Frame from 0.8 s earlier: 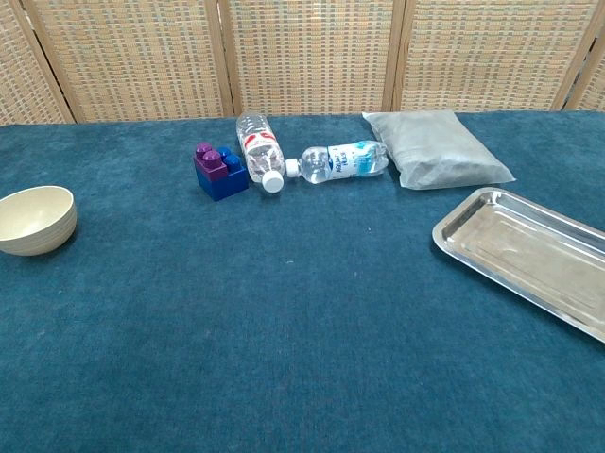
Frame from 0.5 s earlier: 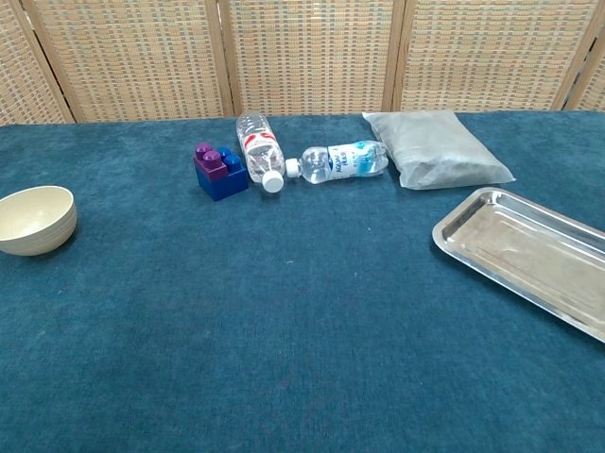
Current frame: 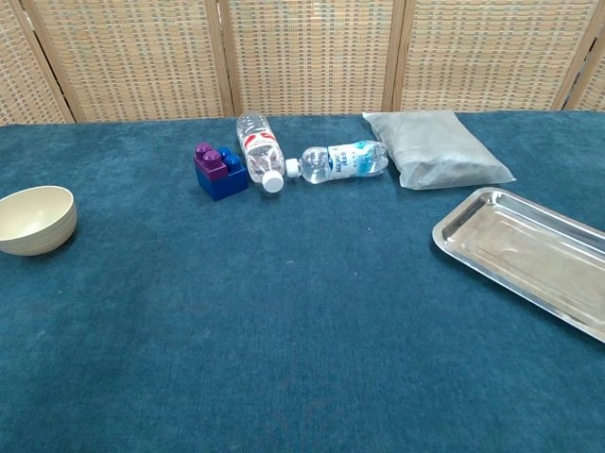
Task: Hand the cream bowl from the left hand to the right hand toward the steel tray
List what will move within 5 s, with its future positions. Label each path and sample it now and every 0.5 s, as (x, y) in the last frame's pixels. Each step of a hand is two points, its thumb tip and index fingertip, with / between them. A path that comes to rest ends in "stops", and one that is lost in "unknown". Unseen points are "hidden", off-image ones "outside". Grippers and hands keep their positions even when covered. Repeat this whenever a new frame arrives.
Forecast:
cream bowl: (33, 221) (35, 217) (38, 204) (151, 187) (324, 227) (324, 258) stops
left robot hand: outside (15, 247)/(28, 226) (16, 234)/(25, 215) (123, 213)/(128, 198) (281, 248)/(289, 238) (274, 297)/(359, 239) (160, 179)/(221, 75) outside outside outside outside
right robot hand: outside outside outside outside outside outside outside (531, 249)/(431, 147) (446, 267)/(358, 195) (388, 292)/(323, 248) (374, 291)/(344, 267)

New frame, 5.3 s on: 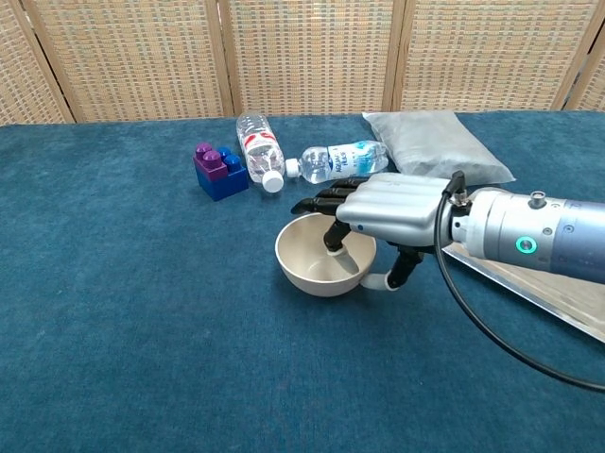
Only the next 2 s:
cream bowl: (325, 254) (349, 206) (425, 191) (522, 206) (548, 229)
right robot hand: (361, 281)/(356, 272) (384, 238)/(383, 227) (462, 223)/(461, 213) (560, 238)/(560, 229) (600, 249)/(544, 217)

